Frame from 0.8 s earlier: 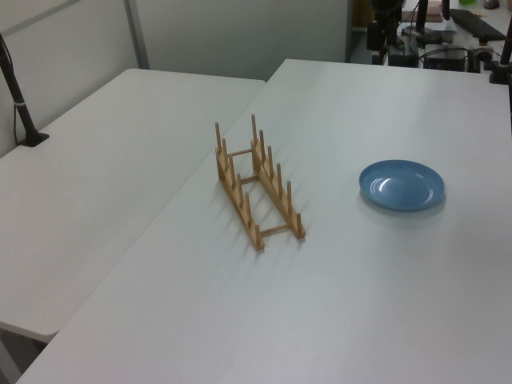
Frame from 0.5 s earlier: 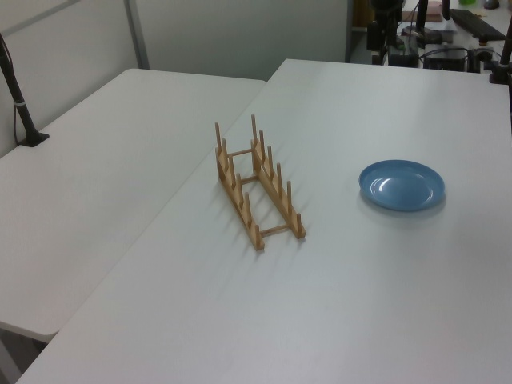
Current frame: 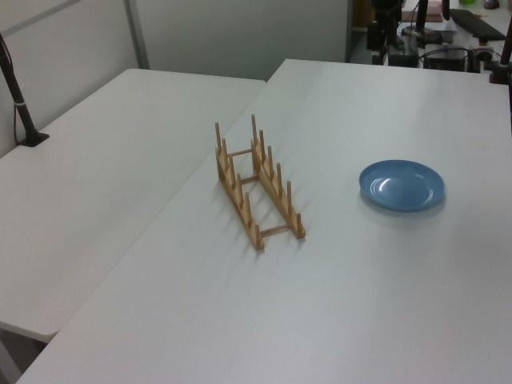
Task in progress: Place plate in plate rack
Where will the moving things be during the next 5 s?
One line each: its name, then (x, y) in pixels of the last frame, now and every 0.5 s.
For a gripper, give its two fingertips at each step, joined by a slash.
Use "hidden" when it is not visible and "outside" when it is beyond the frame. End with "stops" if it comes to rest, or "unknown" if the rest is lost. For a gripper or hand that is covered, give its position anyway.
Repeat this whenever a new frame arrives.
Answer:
blue plate: (402, 186) (402, 186) (402, 186) (402, 186) (402, 185) (402, 183) (386, 169) (373, 152) (374, 131) (347, 113) (276, 95)
gripper: (391, 46)/(378, 64) (395, 46)/(385, 65) (405, 75)/(404, 93) (407, 122)/(408, 139) (403, 158)/(404, 166) (401, 163)/(401, 165) (389, 145)/(389, 146) (374, 119)/(374, 120) (381, 106)/(381, 107) (365, 84)/(365, 85) (299, 65)/(298, 66)

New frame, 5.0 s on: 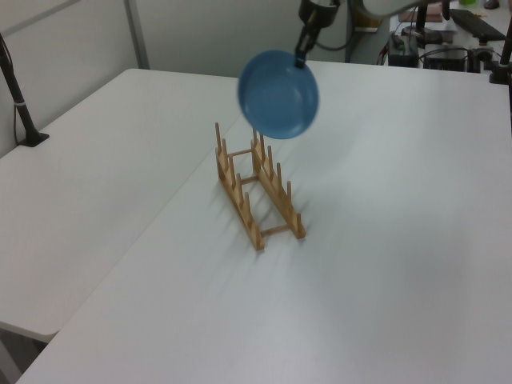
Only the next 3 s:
blue plate: (278, 94) (248, 104) (238, 115) (242, 138) (252, 154) (256, 159) (256, 159)
gripper: (301, 66)/(300, 67) (275, 74)/(274, 75) (269, 84)/(267, 86) (270, 107)/(269, 108) (275, 118)/(272, 123) (282, 98)/(264, 127) (297, 86)/(280, 113)

